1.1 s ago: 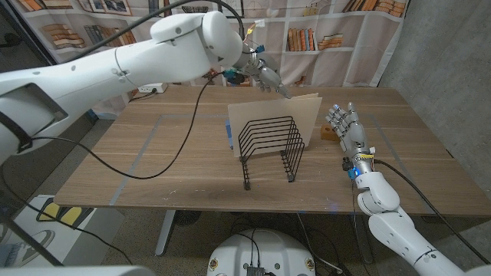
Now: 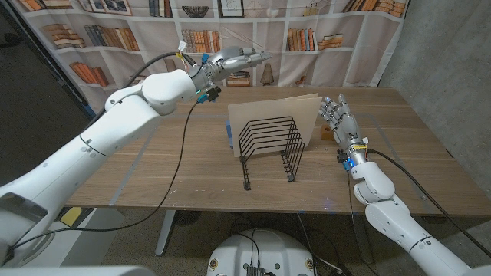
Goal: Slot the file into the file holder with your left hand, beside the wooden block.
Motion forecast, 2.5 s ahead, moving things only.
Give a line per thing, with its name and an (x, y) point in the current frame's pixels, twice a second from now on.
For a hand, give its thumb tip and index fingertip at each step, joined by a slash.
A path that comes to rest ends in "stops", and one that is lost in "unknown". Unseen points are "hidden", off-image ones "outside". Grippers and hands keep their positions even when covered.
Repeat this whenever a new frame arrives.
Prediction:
left robot hand: (255, 51)/(269, 55) (242, 51)/(256, 50) (223, 58)/(237, 54) (212, 69)/(224, 64) (209, 75)/(221, 70) (207, 77)/(220, 73)
right robot hand: (341, 96)/(326, 100) (338, 92)/(323, 97) (336, 87)/(322, 91) (334, 83)/(320, 87) (332, 81)/(319, 86) (329, 82)/(316, 86)

